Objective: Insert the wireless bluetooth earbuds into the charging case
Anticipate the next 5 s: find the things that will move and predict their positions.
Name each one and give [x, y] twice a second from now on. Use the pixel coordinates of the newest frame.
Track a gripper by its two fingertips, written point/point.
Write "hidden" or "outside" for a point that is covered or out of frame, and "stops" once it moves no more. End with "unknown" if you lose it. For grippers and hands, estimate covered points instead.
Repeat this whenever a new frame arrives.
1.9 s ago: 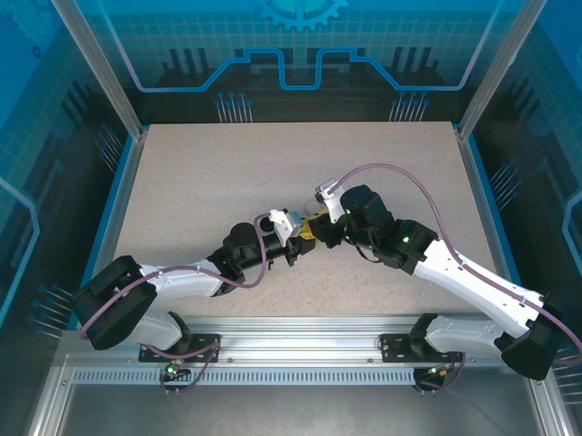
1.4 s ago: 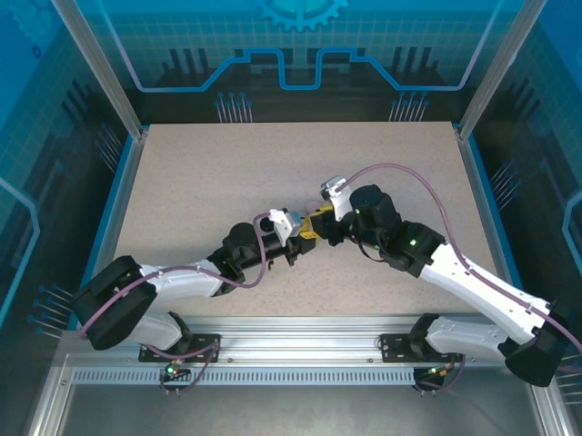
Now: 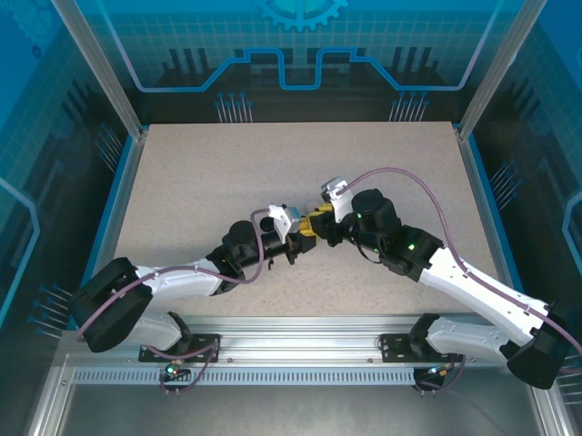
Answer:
robot's right gripper: [311, 215]/[317, 211] [311, 216]/[317, 212] [313, 218]/[319, 214] [314, 215]/[320, 212] [313, 207]/[318, 203] [312, 207]/[318, 204] [313, 208]/[318, 204] [314, 210]/[320, 207] [313, 211]/[319, 206] [313, 211]/[320, 206] [311, 206]/[324, 198]

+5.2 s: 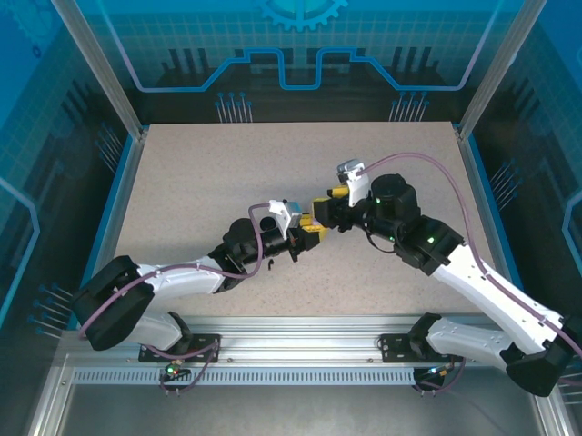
robot's right gripper: [314, 201]/[329, 193] [337, 206]/[350, 201] [329, 218]/[339, 215] [322, 223]/[331, 220] [320, 223]/[328, 221] [319, 222]/[327, 220] [321, 223]/[325, 222] [325, 219]/[328, 218] [319, 214]/[322, 213] stops

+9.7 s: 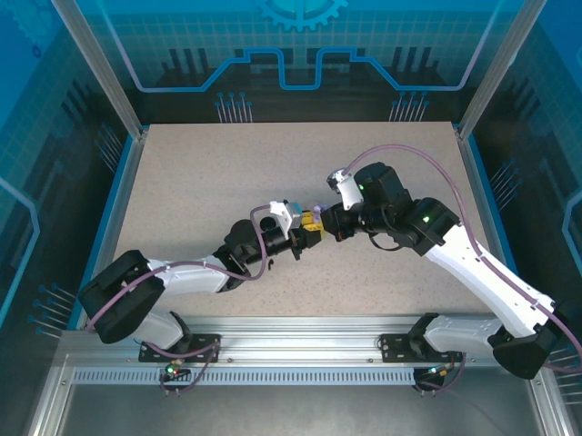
lavender earbud: [317, 210] [319, 211] [322, 213] [323, 214] [322, 218] hidden hidden [332, 213] hidden hidden hidden
robot's right gripper: [322, 218]/[324, 217] [321, 218]/[325, 216] [331, 219]/[339, 214] [326, 222]/[333, 218] [331, 222]/[342, 215] [322, 230]/[333, 224] [321, 230]/[328, 226] [326, 224]/[328, 224] [363, 228]/[365, 228] [365, 261]/[367, 261] [363, 271]/[371, 271]

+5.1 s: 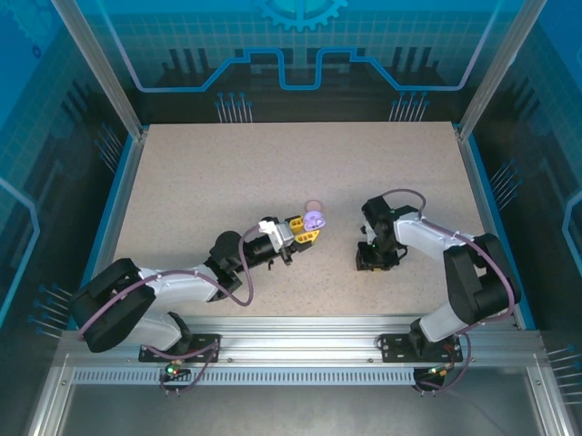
lavender earbud: hidden [364, 266] [366, 266] [366, 266] [366, 266] [366, 266] [366, 266] [367, 266] hidden [326, 230] [323, 227]
robot's right gripper: [362, 269]/[372, 269] [359, 256]/[371, 255] [356, 264]/[367, 262] [357, 264]/[364, 263] [357, 265]/[365, 264] [358, 268]/[366, 266] [358, 268]/[366, 267] [360, 264]/[366, 263] [351, 233]/[357, 231] [333, 233]/[337, 229] [323, 228]/[327, 224]

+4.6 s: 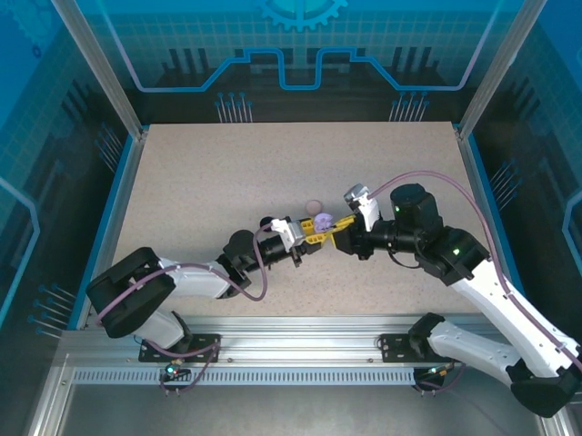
lavender earbud: [326, 230] [322, 226] [319, 222] [318, 220] [318, 220] [317, 220] stops
robot's right gripper: [330, 233]/[333, 229] [322, 228]/[326, 224] [322, 225]/[326, 220] [319, 224]/[323, 220] [320, 227]/[325, 222] [319, 225]/[324, 220] [316, 224]/[320, 219] [316, 224]/[321, 219] [315, 219]/[319, 214] stops

